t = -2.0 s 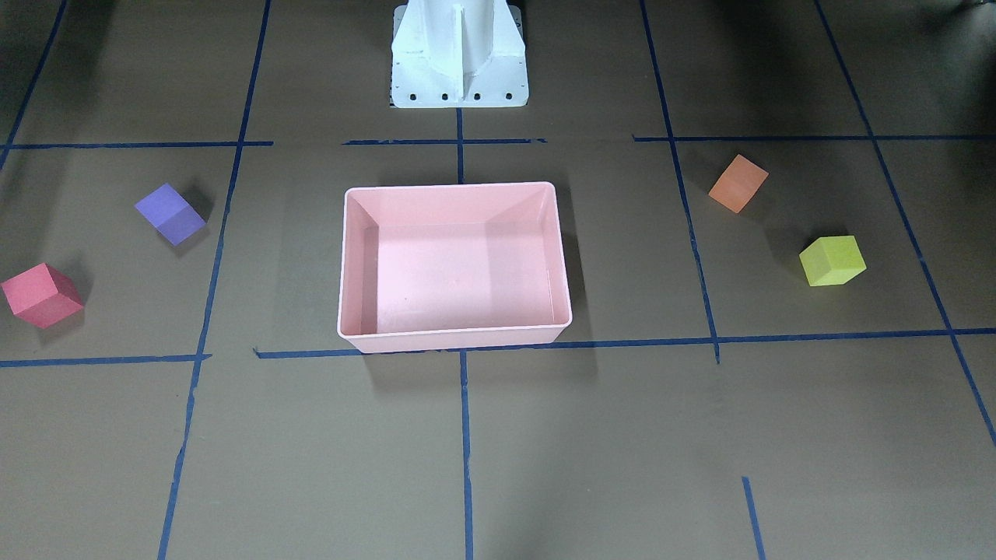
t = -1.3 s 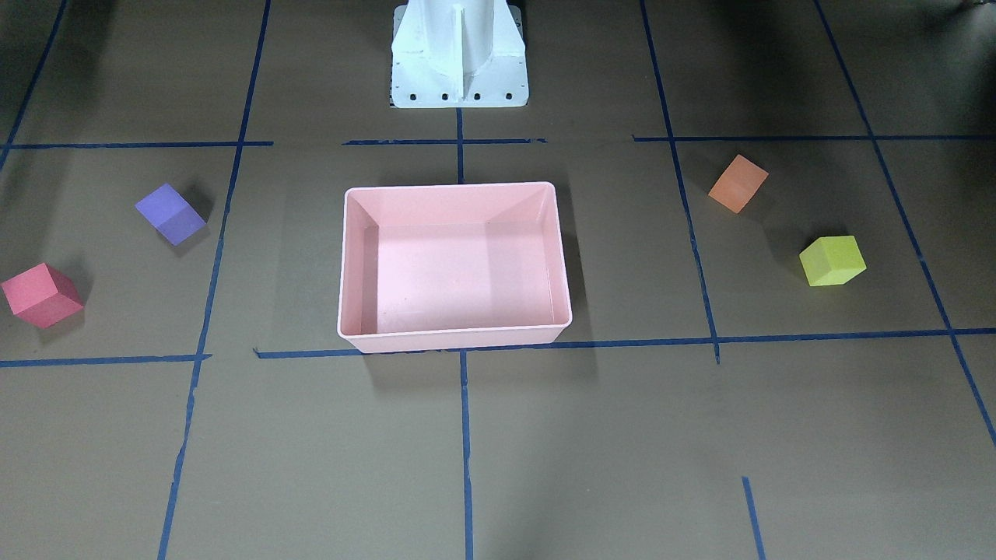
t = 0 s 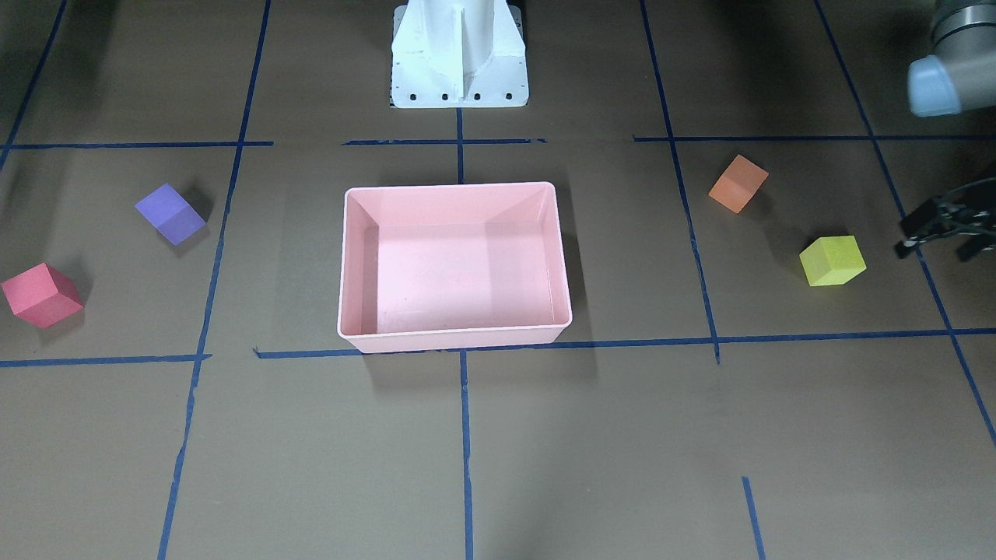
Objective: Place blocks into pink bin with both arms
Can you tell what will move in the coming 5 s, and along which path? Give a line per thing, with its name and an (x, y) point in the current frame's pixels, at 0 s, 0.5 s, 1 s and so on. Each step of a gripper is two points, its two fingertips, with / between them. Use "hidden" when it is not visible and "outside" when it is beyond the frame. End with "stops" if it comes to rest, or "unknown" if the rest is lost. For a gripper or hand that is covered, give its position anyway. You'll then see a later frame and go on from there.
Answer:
yellow block: (833, 260) (833, 260) (833, 260) (824, 261) (774, 261) (679, 252) (593, 245) (522, 241) (454, 238) stops
robot's left gripper: (958, 262)/(901, 258) (886, 266)/(834, 266) (862, 265)/(812, 264) (831, 265)/(787, 263) (802, 270)/(770, 267) (732, 265)/(693, 262) (575, 232)/(536, 232) (501, 207)/(463, 208) (514, 207)/(455, 208) (523, 212)/(463, 213) (528, 215)/(469, 217)
robot's right gripper: outside outside outside outside outside outside outside outside outside outside (32, 263)/outside

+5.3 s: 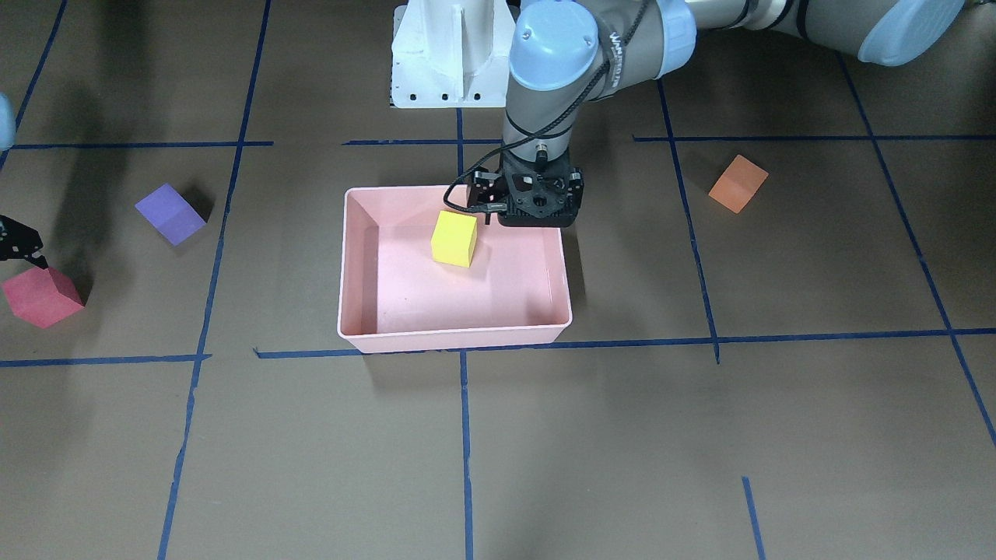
red block: (44, 296) (44, 296) (44, 296) (46, 295) (149, 270) (253, 245) (330, 231) (365, 236) (398, 241) stops
robot's left gripper: (546, 223)/(486, 221) (678, 259)/(616, 244) (846, 270)/(780, 247) (910, 260)/(842, 236) (956, 237)/(890, 219) (934, 229)/(873, 217) (844, 215)/(790, 203) (771, 192)/(720, 177) (767, 181)/(716, 161) stops
robot's right gripper: (41, 265)/outside (49, 271)/outside (63, 285)/(9, 312) (67, 289)/(27, 309) (126, 298)/(85, 311) (259, 256)/(218, 261) (377, 223)/(336, 223) (419, 223)/(356, 223) (406, 227)/(341, 230) (399, 227)/(335, 230) (395, 227)/(331, 230)

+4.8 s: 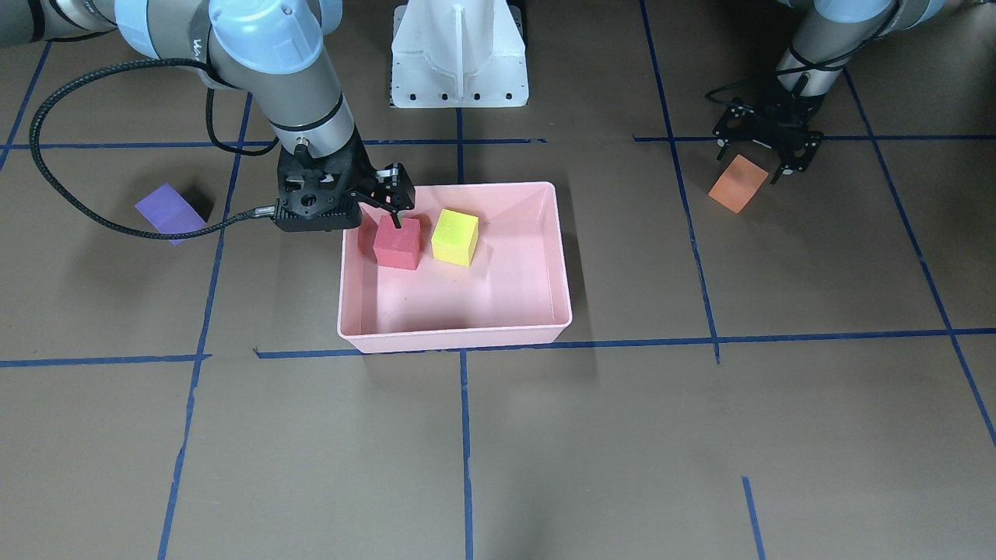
orange block: (738, 184) (738, 184) (738, 184) (733, 179) (707, 170) (657, 167) (590, 188) (546, 227) (504, 263) stops
robot's left gripper: (768, 185)/(720, 164) (770, 191)/(722, 170) (762, 199)/(715, 178) (744, 196)/(712, 180) (732, 184)/(702, 168) (684, 175)/(649, 163) (580, 192)/(540, 188) (545, 218)/(481, 215) (550, 222)/(486, 217) stops
robot's right gripper: (397, 227)/(332, 229) (392, 228)/(327, 230) (386, 229)/(322, 231) (379, 226)/(315, 229) (323, 238)/(255, 247) (208, 252)/(137, 272) (147, 242)/(79, 268) (149, 228)/(85, 257) (182, 210)/(127, 241) (192, 194)/(142, 224) (191, 199)/(154, 222)

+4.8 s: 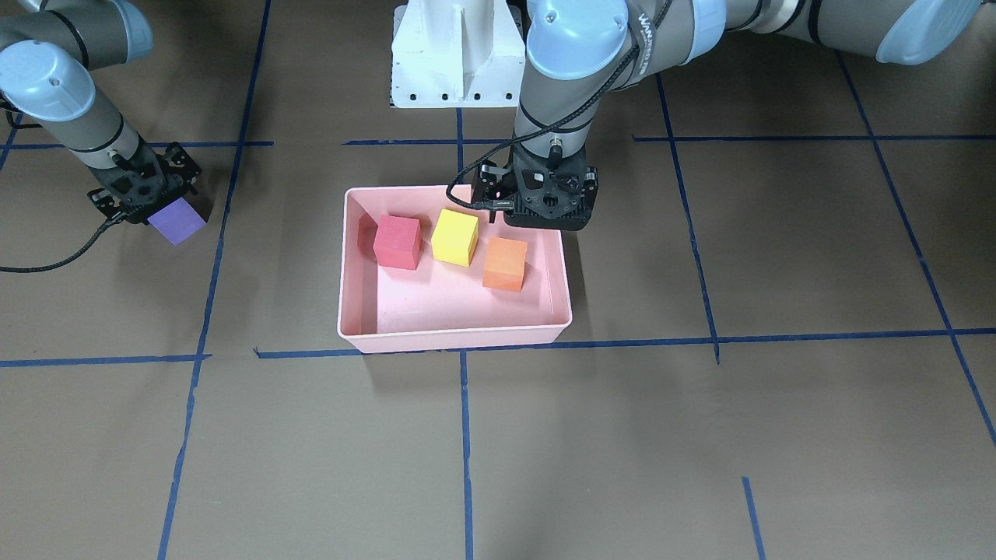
purple block: (170, 215) (183, 215) (218, 218) (265, 223) (351, 231) (406, 247) (406, 275) (406, 283) stops
robot's left gripper: (554, 224)/(490, 219) (573, 231)/(509, 224) (709, 270)/(643, 250) (932, 275)/(861, 252) outside/(962, 223) outside/(975, 201) outside/(977, 192) outside outside stops
robot's right gripper: (193, 194)/(148, 222) (195, 201)/(163, 221) (235, 207)/(200, 224) (318, 204)/(277, 214) (417, 223)/(372, 226) (477, 241)/(410, 239) (424, 253)/(355, 254) (225, 290)/(149, 305) outside outside outside

